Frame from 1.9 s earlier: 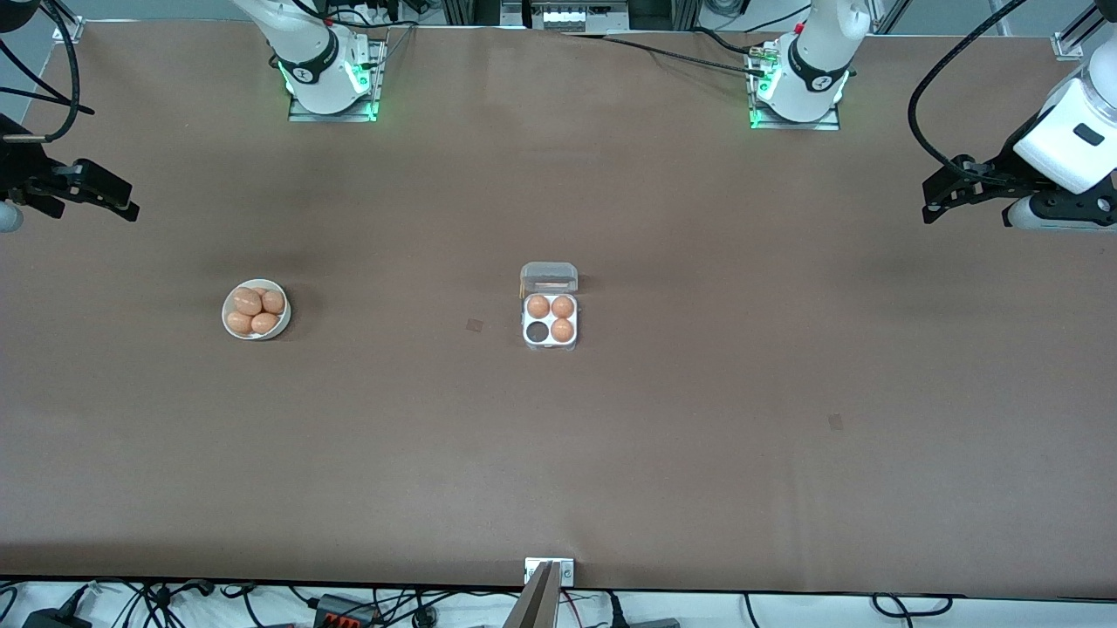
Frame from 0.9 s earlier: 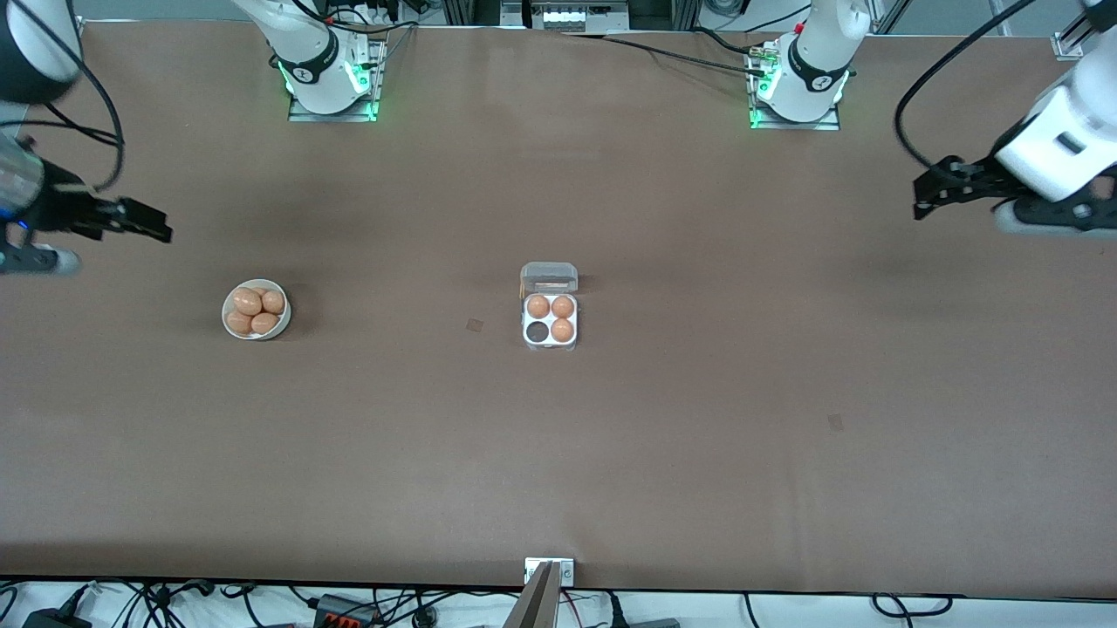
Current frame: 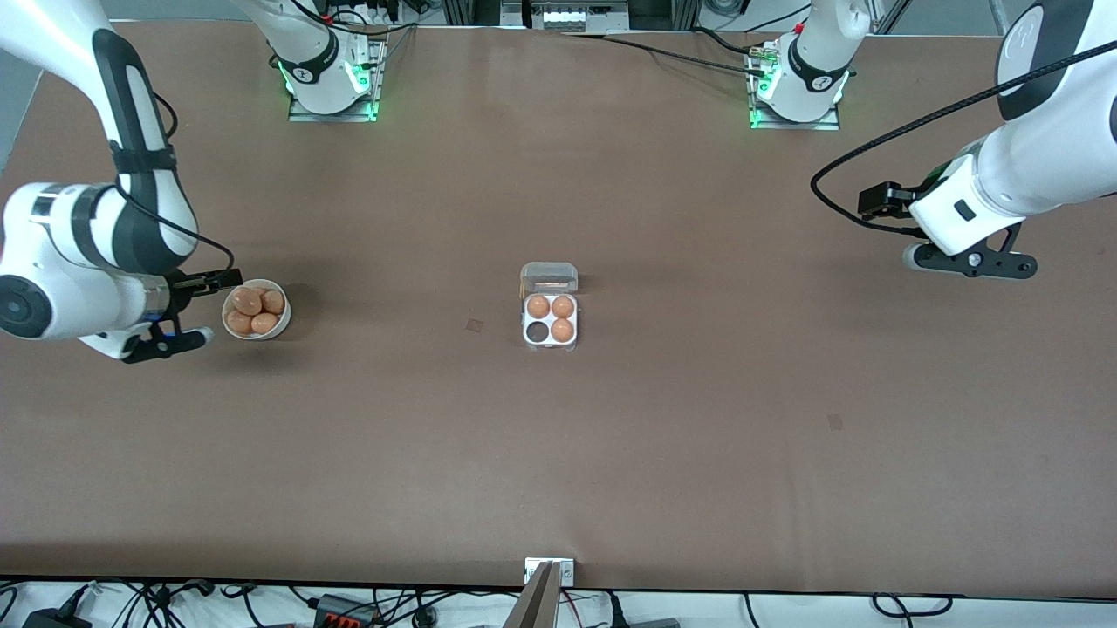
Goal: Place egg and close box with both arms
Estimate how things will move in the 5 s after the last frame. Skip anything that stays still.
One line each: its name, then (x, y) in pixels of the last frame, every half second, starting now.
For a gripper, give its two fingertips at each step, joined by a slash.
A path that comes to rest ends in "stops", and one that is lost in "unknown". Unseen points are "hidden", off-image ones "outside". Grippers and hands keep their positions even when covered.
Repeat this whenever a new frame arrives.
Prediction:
brown egg: (246, 302) (246, 302) (246, 302) (246, 302) (246, 302) (250, 303) (249, 304) (253, 307) (316, 342) (420, 367) (495, 363)
robot's right gripper: (187, 290)/(236, 279) (208, 303)/(251, 282) (227, 308)/(261, 291) (233, 306)/(262, 292) (231, 306)/(256, 293) (238, 305)/(258, 294) (238, 306)/(259, 295) (232, 315)/(253, 304) (304, 347)/(325, 335) (411, 379)/(433, 368) (493, 364)/(514, 354)

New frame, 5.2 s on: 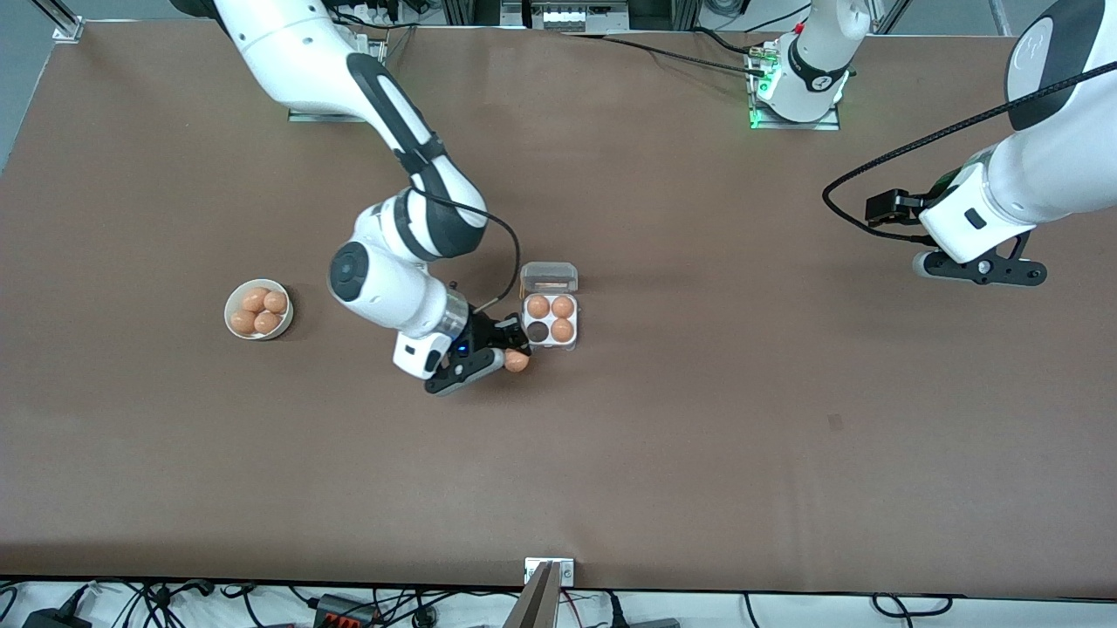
brown egg: (515, 359) (527, 345) (539, 331) stops
robot's left gripper: (873, 221)/(938, 227) (873, 221)/(939, 227) (873, 221)/(939, 227) (873, 221)/(939, 227) (882, 224)/(918, 227) (876, 215)/(876, 215) (757, 187)/(758, 187) (647, 195)/(647, 195) (582, 213)/(582, 213) (562, 251)/(563, 251) (549, 271)/(550, 272)
robot's right gripper: (505, 362)/(526, 351) (533, 336)/(553, 326) (526, 335)/(546, 325) (508, 340)/(545, 325) (395, 336)/(446, 318) (281, 313)/(337, 301) (199, 321)/(256, 317) (92, 286)/(158, 293) (57, 264)/(125, 267) (76, 237)/(143, 240) (73, 238)/(140, 240)

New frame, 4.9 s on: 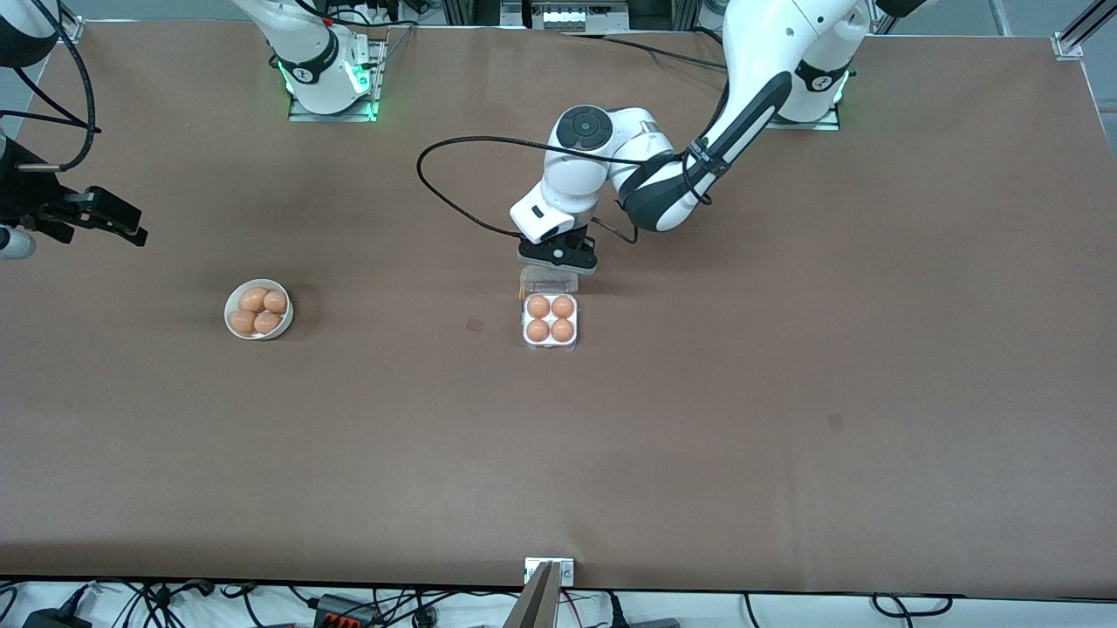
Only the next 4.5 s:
robot's left gripper: (550, 265)/(550, 265) (555, 306)/(556, 306) (576, 299)/(577, 299) (684, 256)/(685, 256) (786, 248)/(795, 250) (852, 255)/(909, 263) (912, 242)/(980, 244) (926, 224)/(999, 224) (923, 216)/(996, 216) (935, 218)/(1009, 216)

